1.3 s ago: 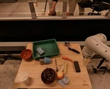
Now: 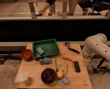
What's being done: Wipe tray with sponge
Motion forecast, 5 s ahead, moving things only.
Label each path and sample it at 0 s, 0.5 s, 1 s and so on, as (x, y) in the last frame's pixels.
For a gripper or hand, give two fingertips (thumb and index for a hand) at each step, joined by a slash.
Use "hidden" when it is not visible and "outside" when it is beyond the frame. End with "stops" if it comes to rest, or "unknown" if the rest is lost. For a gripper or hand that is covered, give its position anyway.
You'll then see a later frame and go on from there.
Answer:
human hand: (41, 13)/(38, 14) (43, 13)/(40, 14) (44, 13)/(41, 14) (46, 13)/(43, 14) (47, 14)/(44, 14) (49, 14)/(46, 14) (50, 14)/(48, 15) (51, 14)/(49, 15) outside outside outside
robot's right gripper: (85, 64)/(82, 52) (82, 63)/(79, 51) (81, 63)/(77, 51) (80, 63)/(75, 51) (78, 62)/(72, 50) (77, 62)/(70, 50) (75, 61)/(68, 50) (73, 60)/(65, 50) (72, 59)/(64, 49) (71, 59)/(62, 49) (70, 58)/(61, 49)

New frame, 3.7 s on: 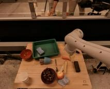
robot's right gripper: (73, 60)/(65, 49) (72, 59)/(63, 49) (70, 58)/(62, 49) (69, 58)/(60, 49) (69, 57)/(60, 49) (68, 56)/(59, 49) (68, 56)/(58, 48) (68, 55)/(58, 48) (68, 54)/(58, 47) (67, 53)/(57, 46) (66, 52)/(56, 46)

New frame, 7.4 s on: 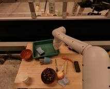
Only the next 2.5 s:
robot's right gripper: (57, 49)/(55, 48) (55, 49)/(51, 47) (50, 48)/(40, 47) (46, 47)/(37, 48) (48, 47)/(38, 49) (48, 48)/(39, 51)

